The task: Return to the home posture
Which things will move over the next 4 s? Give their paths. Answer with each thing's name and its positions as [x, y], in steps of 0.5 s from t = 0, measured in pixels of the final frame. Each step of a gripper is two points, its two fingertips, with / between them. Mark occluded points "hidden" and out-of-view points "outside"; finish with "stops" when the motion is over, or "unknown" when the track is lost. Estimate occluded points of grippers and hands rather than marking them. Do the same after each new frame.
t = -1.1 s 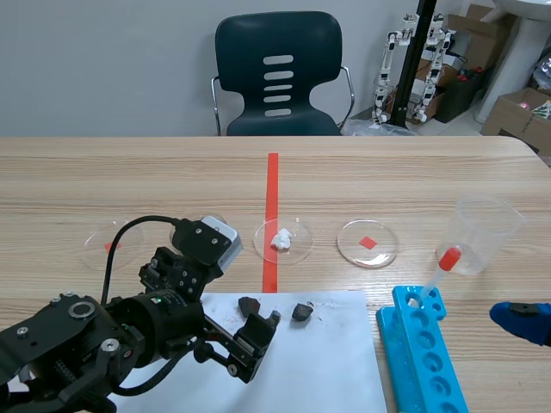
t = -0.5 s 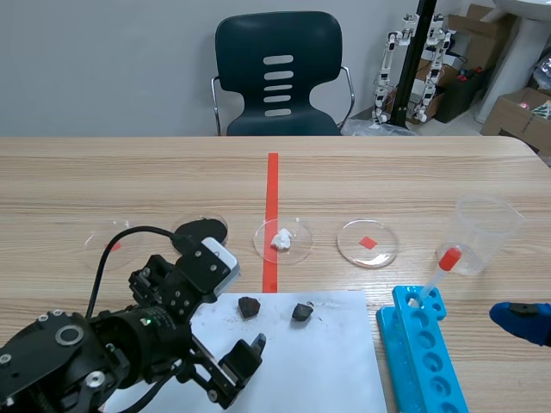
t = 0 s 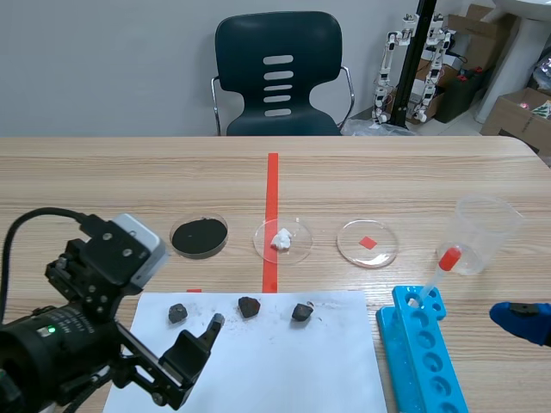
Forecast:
robot's left gripper: [149, 270]/[213, 315] [59, 309]/[138, 358] [25, 327]/[118, 383] [8, 293]/[108, 348] stops

